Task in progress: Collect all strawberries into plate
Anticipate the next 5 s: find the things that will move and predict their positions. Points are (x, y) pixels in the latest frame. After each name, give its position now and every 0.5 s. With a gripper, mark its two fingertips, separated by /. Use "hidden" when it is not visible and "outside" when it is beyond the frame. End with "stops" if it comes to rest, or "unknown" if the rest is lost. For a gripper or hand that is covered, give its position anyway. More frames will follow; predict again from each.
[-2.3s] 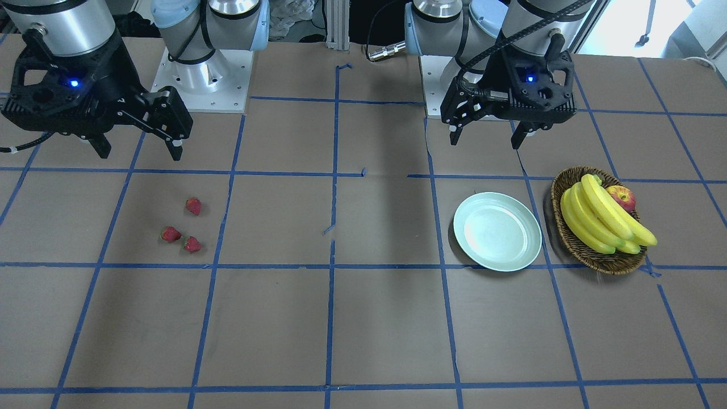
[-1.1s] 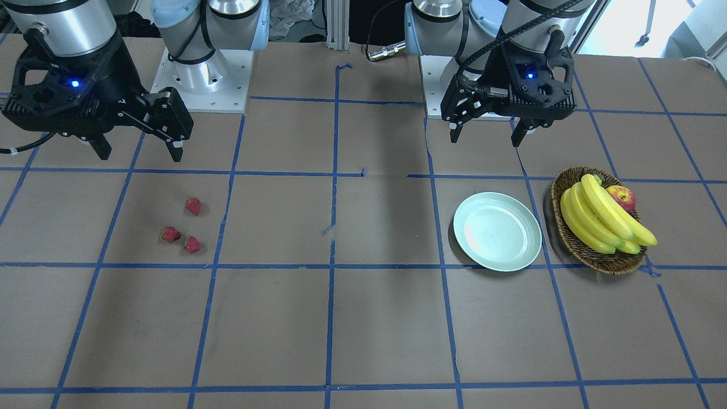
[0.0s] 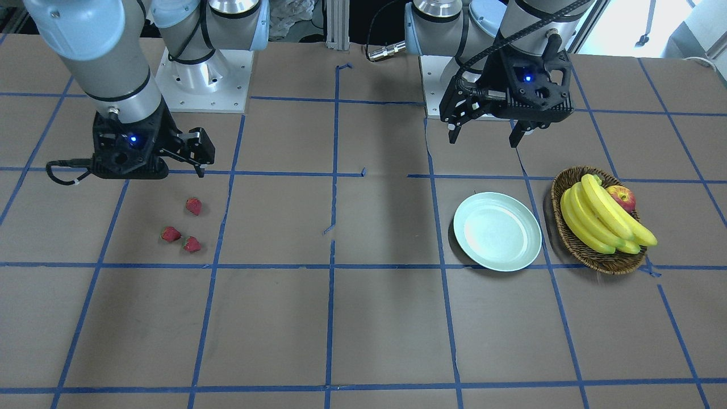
red strawberry: (193, 206) (193, 206) (193, 206) (194, 207) (195, 208) (230, 206) (316, 200) hidden hidden (351, 195) (351, 195)
robot's right gripper: (201, 173)/(147, 173) (211, 188)/(167, 192) (215, 197)/(176, 202) (211, 200)/(181, 203) (203, 203)/(189, 205) (242, 209)/(228, 209) (335, 191)/(322, 190) (353, 185)/(339, 185) (366, 184)/(330, 186) (305, 215)/(265, 217) (222, 235)/(177, 242)

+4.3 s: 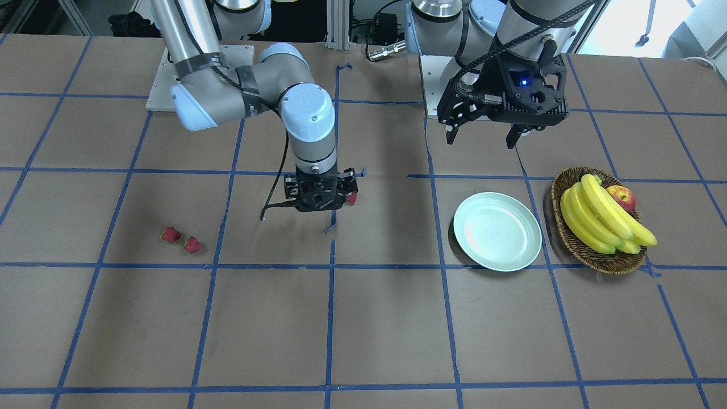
red strawberry: (191, 244) hidden hidden hidden hidden (193, 248) hidden hidden hidden hidden (385, 227)
robot's right gripper: (343, 197)/(305, 200) (255, 231)/(213, 234) (213, 235)/(170, 243) (217, 235)/(176, 243) (212, 239)/(182, 245) (203, 247)/(187, 249) (279, 238)/(264, 238) (365, 221)/(351, 219) (386, 221)/(372, 219) (394, 216)/(363, 214) (318, 227)/(277, 226)

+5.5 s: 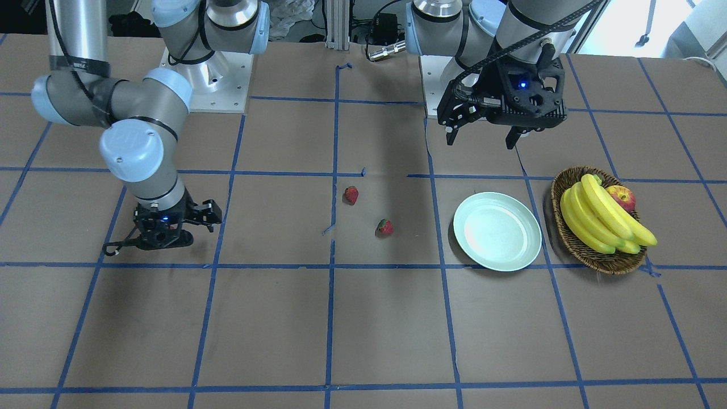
red strawberry: hidden hidden (173, 234) (196, 236) (224, 239) hidden hidden hidden hidden (353, 234) (353, 234)
robot's right gripper: (212, 228)/(170, 232) (189, 223)/(148, 229) (196, 227)/(157, 234) (186, 231)/(167, 234) (205, 242)/(188, 243) (316, 229)/(301, 228) (360, 221)/(345, 219) (365, 230)/(338, 229) (307, 222)/(264, 223) (222, 192)/(171, 196) (206, 172)/(150, 175)

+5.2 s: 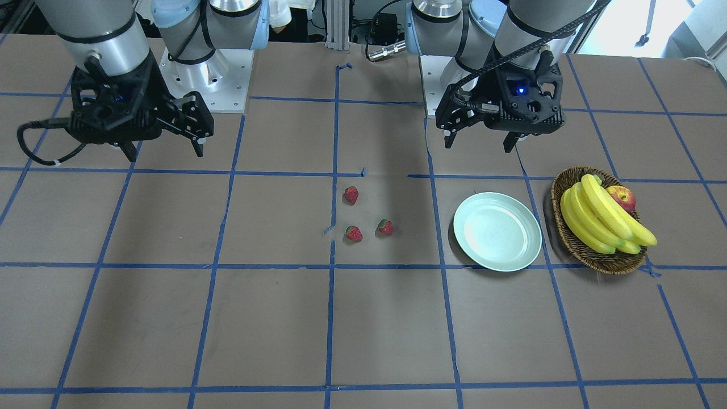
red strawberry: (385, 227) (385, 227) (385, 227) (385, 227) hidden hidden hidden hidden hidden (474, 229) (473, 237)
robot's left gripper: (503, 148)/(449, 145) (502, 150)/(449, 146) (495, 157)/(443, 154) (454, 198)/(408, 195) (420, 223)/(384, 222) (402, 231)/(372, 232) (395, 232)/(376, 233) (412, 236)/(399, 237) (481, 235)/(468, 236) (493, 228)/(460, 229) (437, 231)/(398, 234)

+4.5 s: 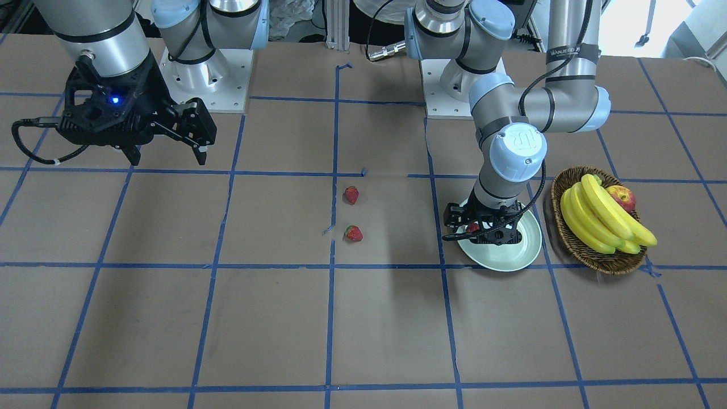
red strawberry: (353, 234) (353, 234) hidden hidden hidden hidden hidden hidden hidden hidden (503, 245)
robot's left gripper: (490, 229)/(455, 229) (430, 231)/(391, 235) (383, 234)/(349, 239) (368, 234)/(346, 238) (365, 238)/(351, 239) (433, 250)/(418, 251) (490, 245)/(476, 245) (502, 242)/(480, 241) (474, 227)/(434, 226) (392, 196)/(355, 199) (367, 191)/(336, 196)

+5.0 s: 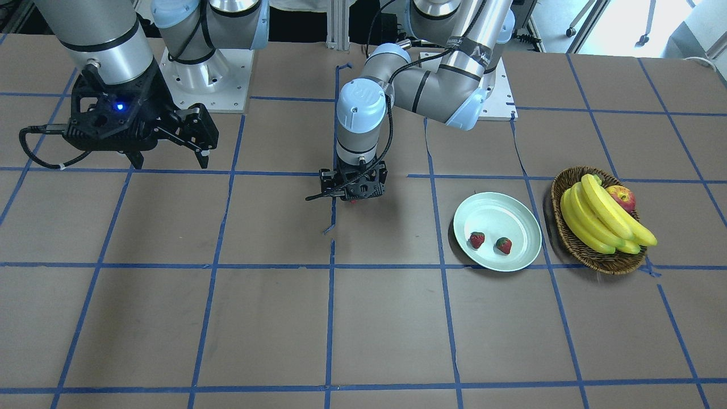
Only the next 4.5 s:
red strawberry: (351, 195) hidden hidden hidden hidden (479, 217) (474, 216) (470, 216) stops
robot's left gripper: (368, 191)/(336, 196) (359, 197)/(343, 199) (384, 216)/(370, 218) (463, 232)/(449, 232) (498, 218)/(483, 217) (512, 219)/(473, 216) (516, 203)/(469, 196) (523, 173)/(471, 167) (523, 164)/(469, 159) (527, 170)/(473, 166)

